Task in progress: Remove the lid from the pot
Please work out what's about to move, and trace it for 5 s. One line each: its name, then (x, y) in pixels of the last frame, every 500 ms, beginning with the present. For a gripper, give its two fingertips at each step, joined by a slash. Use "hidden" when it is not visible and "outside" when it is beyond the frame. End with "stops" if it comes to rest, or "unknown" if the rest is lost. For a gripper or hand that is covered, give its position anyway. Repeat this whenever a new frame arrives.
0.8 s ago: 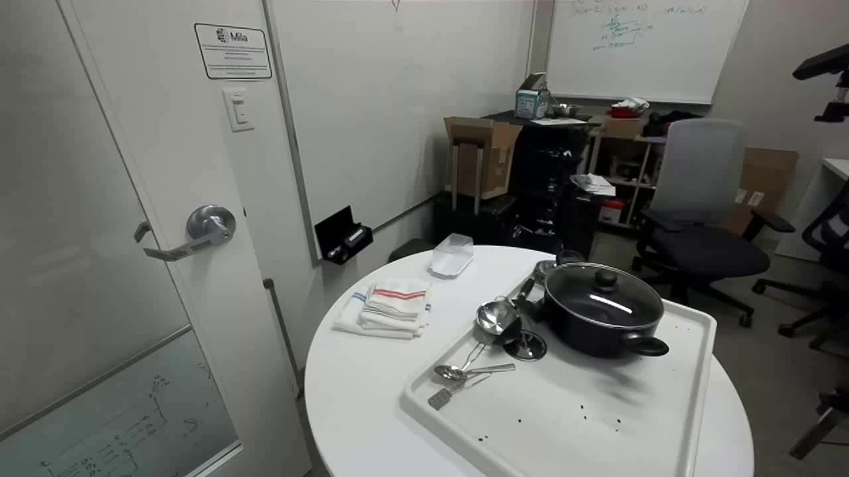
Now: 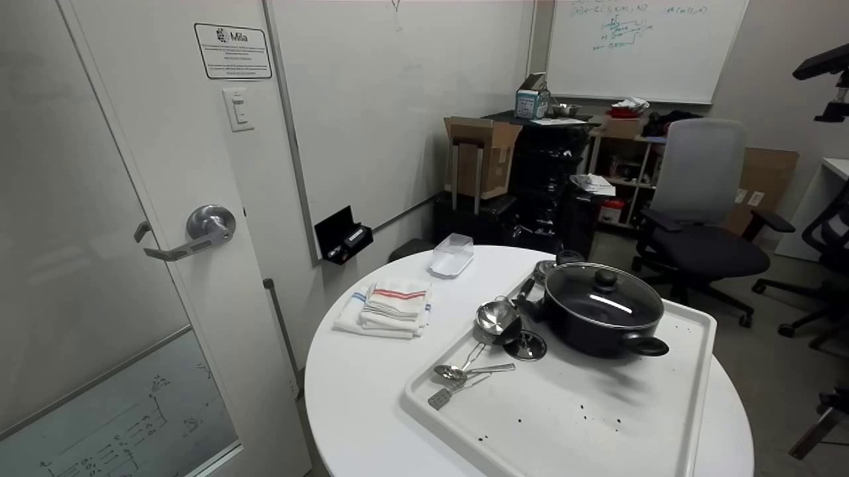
gripper: outside outside outside (836, 105)/(813, 109) (751, 142)/(721, 148) (686, 173)/(655, 180) (658, 202)/(627, 211) (648, 230)/(617, 238) (637, 248)/(607, 256) (628, 262)/(598, 271) (619, 269)/(591, 277)

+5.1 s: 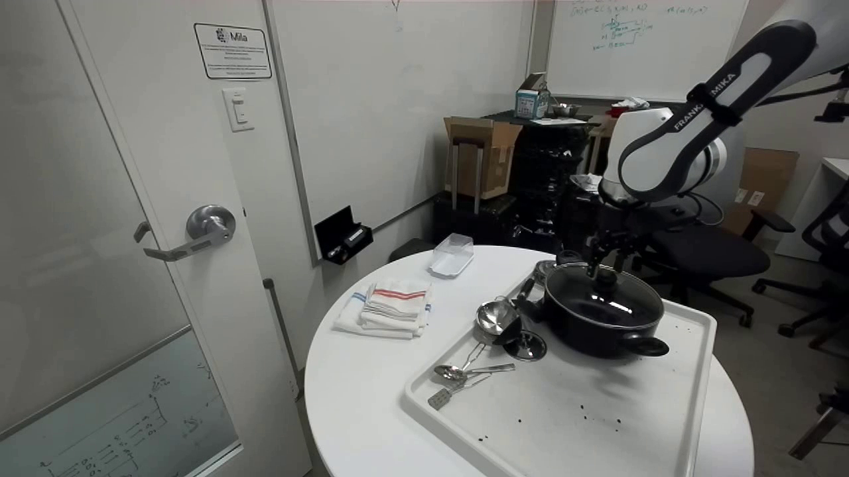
glass pot lid: (604, 295) (604, 295) (605, 293) (606, 282) (604, 290) (600, 309) (599, 342) (597, 378) (596, 395) (595, 407) (594, 419)
gripper: (617, 271)/(592, 278) (612, 275)/(596, 279) (613, 274)/(597, 278) (616, 261)/(600, 265) (613, 257)/(598, 262) (606, 279)/(592, 288) (599, 312)/(586, 326) (596, 342)/(584, 360) (596, 364)/(586, 383) (596, 377)/(586, 395) (594, 384)/(585, 403)

